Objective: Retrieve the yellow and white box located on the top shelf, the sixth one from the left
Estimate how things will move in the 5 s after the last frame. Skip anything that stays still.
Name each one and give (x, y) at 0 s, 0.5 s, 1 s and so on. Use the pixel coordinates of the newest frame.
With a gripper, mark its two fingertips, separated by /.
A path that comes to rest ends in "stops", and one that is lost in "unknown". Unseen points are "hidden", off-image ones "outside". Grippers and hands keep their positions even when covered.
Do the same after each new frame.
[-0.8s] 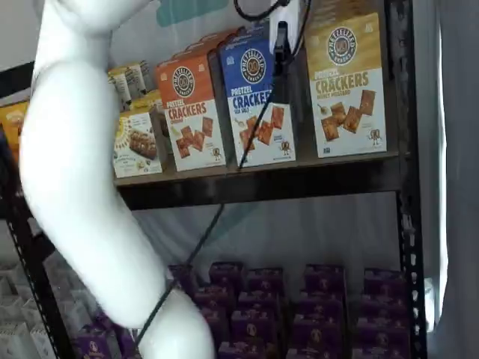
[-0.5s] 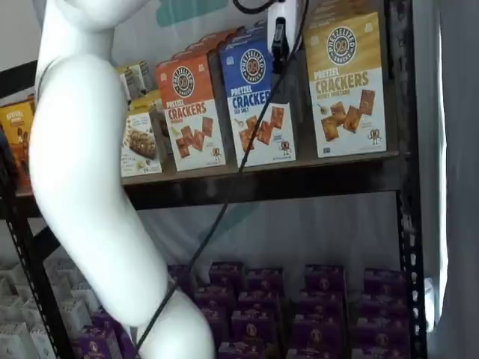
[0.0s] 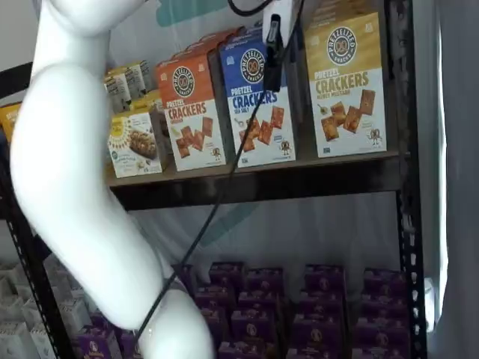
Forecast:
robot gripper: (274, 68)/(272, 89) (275, 65)/(275, 72) (293, 57)/(294, 58) (309, 51)/(310, 48) (317, 53)/(318, 49) (320, 54)/(321, 50) (319, 53)/(320, 49) (320, 50)/(321, 47) (324, 49)/(325, 46) (323, 52)/(325, 49) (325, 52)/(327, 50)

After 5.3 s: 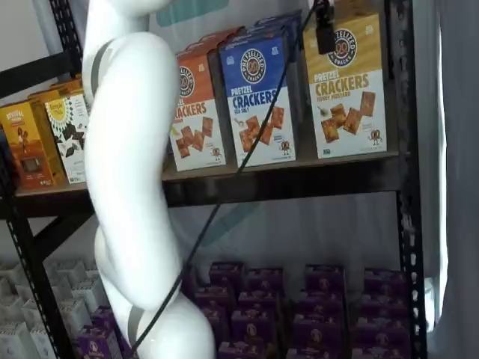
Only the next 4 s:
yellow and white cracker box: (345, 86) (345, 87) (345, 87) (345, 87) (344, 86) (343, 85) (338, 88) (315, 108) (293, 127)
robot gripper: (326, 52)/(328, 50) (326, 55)/(327, 52) (326, 55)/(327, 53) (326, 56)/(327, 53) (325, 56)/(326, 53) (324, 55)/(325, 52) (318, 57)/(319, 55) (294, 73)/(296, 70) (270, 89)/(273, 85)

